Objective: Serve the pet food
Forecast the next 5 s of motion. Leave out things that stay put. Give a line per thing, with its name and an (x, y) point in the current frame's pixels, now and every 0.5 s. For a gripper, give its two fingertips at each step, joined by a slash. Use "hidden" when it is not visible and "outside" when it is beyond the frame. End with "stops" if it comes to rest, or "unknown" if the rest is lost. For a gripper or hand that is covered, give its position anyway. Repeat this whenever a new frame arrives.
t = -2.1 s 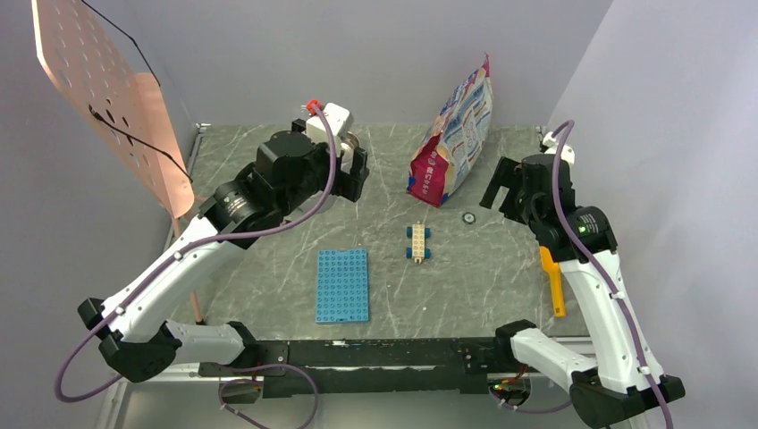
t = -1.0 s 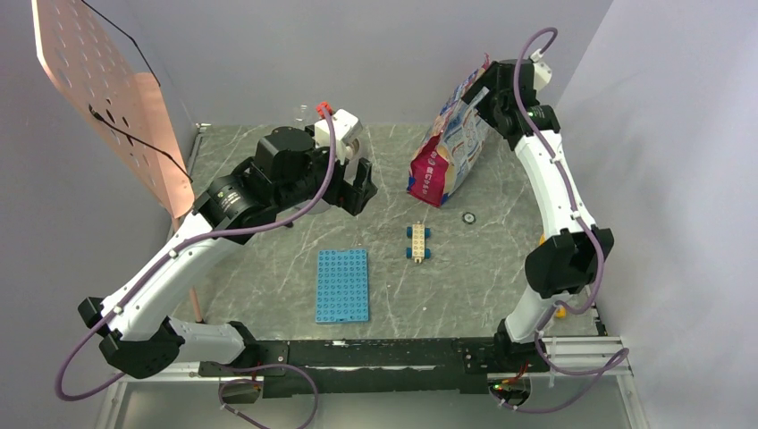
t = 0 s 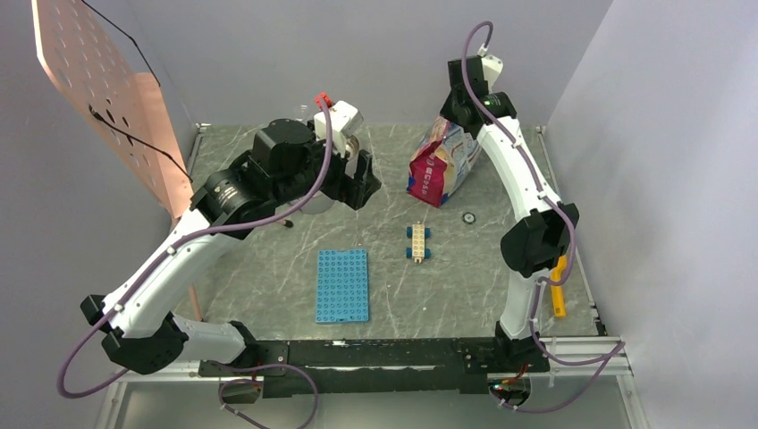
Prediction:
colourful pet food bag: (449, 145) (440, 178) (430, 197) stops
toy brick car with blue wheels: (418, 243) (417, 251) (423, 283) stops
robot's left gripper: (349, 163)/(380, 183) (356, 157)/(389, 174) (367, 158)/(393, 159) (406, 155)/(426, 155) (426, 148)/(436, 149) (424, 153)/(435, 154) (428, 159)/(443, 159) (427, 154)/(446, 154) (440, 149)/(440, 149) (431, 150)/(431, 150) (420, 148)/(420, 148)
robot's right gripper: (451, 114)/(451, 114) (444, 147)/(444, 147) (435, 176)/(435, 176) (463, 139)/(481, 148) (449, 143)/(456, 147) (436, 155)/(440, 157) (444, 163)/(444, 163) (444, 162)/(444, 162) (443, 160)/(443, 160) (435, 154)/(436, 154) (447, 159)/(447, 159)

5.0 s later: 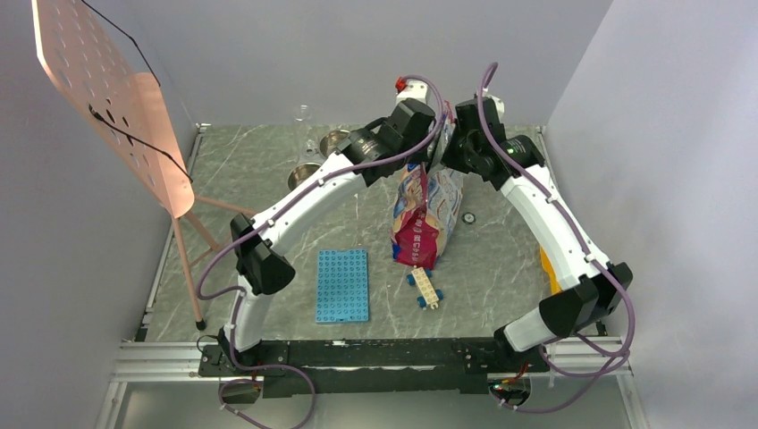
yellow plastic scoop: (553, 264) (553, 264) (553, 264) (553, 264) (553, 264) (553, 264) (553, 264) (553, 264) (552, 263) (527, 211) (516, 125)
robot's left gripper: (420, 148)/(420, 148) (426, 146)/(426, 146) (417, 149)/(431, 150) (408, 148)/(408, 148) (406, 145)/(408, 145) (390, 132)/(417, 138) (348, 158)/(372, 173) (363, 188)/(377, 210) (359, 190)/(370, 214) (360, 179)/(375, 199) (399, 162)/(419, 173)
robot's right gripper: (447, 159)/(447, 159) (440, 150)/(448, 153) (438, 154)/(438, 154) (480, 165)/(480, 165) (474, 163)/(484, 165) (480, 143)/(521, 151) (548, 200)/(585, 223) (557, 248)/(584, 274) (550, 253)/(565, 273) (541, 222)/(541, 223) (521, 118)/(521, 118)

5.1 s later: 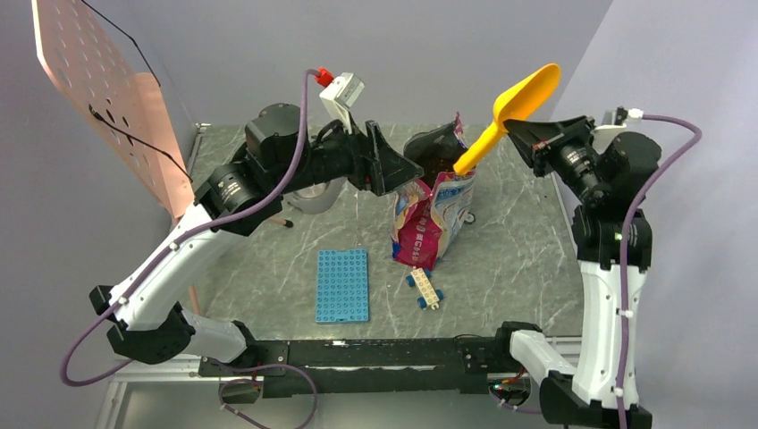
yellow plastic scoop: (514, 111) (468, 111) (431, 123) (415, 152) (412, 168) (411, 166) (411, 164) (409, 166) (403, 170) stops
robot's left gripper: (400, 159)/(423, 170) (424, 162)/(453, 177) (416, 174)/(422, 177) (390, 198)/(393, 200) (385, 207)/(388, 209) (371, 183)/(381, 187) (379, 180)/(383, 181) (368, 177)/(377, 179) (361, 179)/(370, 183) (369, 195)/(374, 197) (374, 198)/(379, 199)
robot's right gripper: (507, 120)/(507, 121) (456, 128)/(456, 128) (429, 124)/(433, 141) (427, 146)/(436, 148) (429, 150)/(429, 151) (428, 152)/(428, 153) (428, 153)/(428, 154) (427, 155)/(428, 156) (424, 160)/(424, 161) stops

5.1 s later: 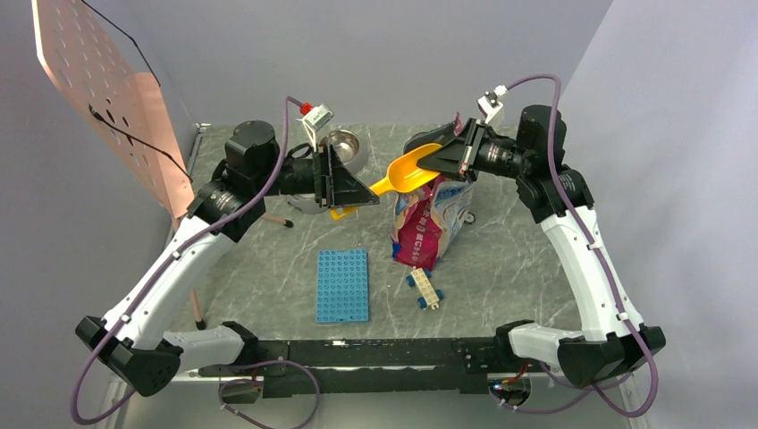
colourful pet food bag: (432, 197) (432, 197) (433, 196) (438, 196) (456, 197) (460, 204) (442, 212) (442, 216) (442, 221) stops
yellow plastic scoop: (400, 175) (390, 164) (365, 160) (349, 164) (357, 170) (370, 180) (384, 203) (402, 230) (416, 239) (418, 234) (419, 224)
robot's left gripper: (375, 198)/(379, 199) (378, 199)/(380, 199) (337, 178)/(343, 178) (337, 189)/(344, 189) (342, 192)/(348, 192) (360, 197)/(365, 196) (363, 220)/(369, 218) (393, 239)/(399, 233) (417, 241)/(423, 236) (414, 241)/(418, 238) (408, 228)/(411, 226)
robot's right gripper: (418, 162)/(419, 163) (417, 161)/(421, 165) (473, 142)/(502, 157) (476, 175)/(476, 175) (517, 157)/(517, 157) (459, 157)/(459, 157) (436, 170)/(436, 170) (433, 177)/(433, 177) (428, 182)/(428, 182) (433, 191)/(433, 191) (448, 186)/(448, 186)

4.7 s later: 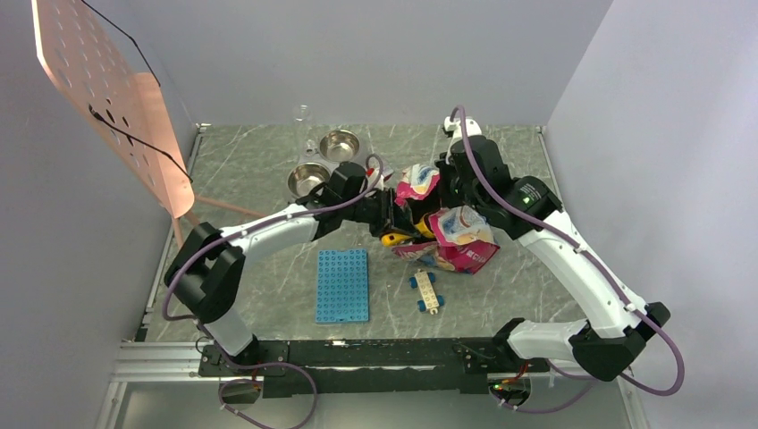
colourful pet food bag: (443, 224) (444, 229) (443, 229) (442, 229) (446, 226) (471, 221) (483, 223) (480, 231) stops
yellow plastic scoop: (418, 231) (420, 218) (408, 227) (400, 230) (399, 221) (423, 203) (439, 196) (444, 197) (442, 203) (440, 196) (427, 147)
robot's left gripper: (415, 237)/(419, 234) (406, 231)/(409, 229) (393, 234)/(398, 229) (387, 241)/(392, 236) (383, 235)/(386, 231) (410, 214)/(414, 209) (422, 210)/(426, 205) (426, 209)/(429, 204) (418, 222)/(420, 221) (418, 222)/(418, 221) (408, 166)/(409, 164)
robot's right gripper: (440, 187)/(440, 187) (450, 188)/(450, 188) (450, 185)/(450, 185) (450, 185)/(450, 185) (455, 180)/(455, 180) (496, 168)/(496, 168) (513, 177)/(513, 177) (505, 180)/(505, 180) stops

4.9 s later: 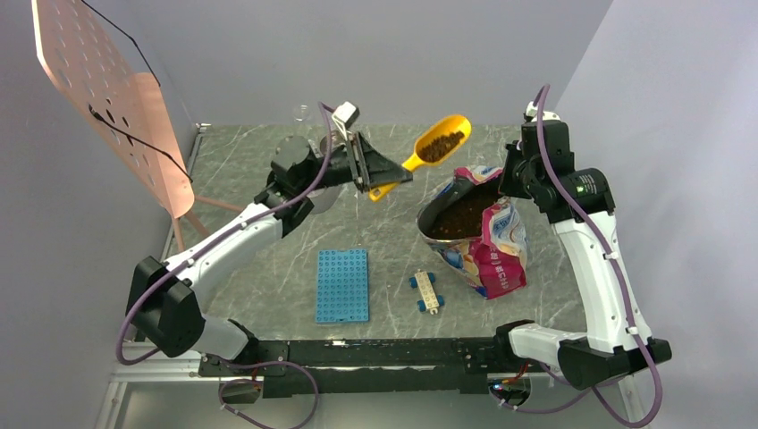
yellow plastic scoop: (430, 149) (405, 132) (374, 131) (356, 139) (341, 152) (332, 161) (332, 162) (332, 162) (333, 158) (335, 151) (357, 178)
robot's left gripper: (411, 176)/(411, 174) (401, 134)/(403, 129) (364, 151)/(366, 147) (357, 158)/(358, 155) (338, 166)/(339, 161) (333, 173)/(333, 167) (334, 172)/(334, 166) (334, 164)/(334, 157) (335, 160)/(335, 153) (337, 151)/(336, 144) (352, 182)/(352, 176)

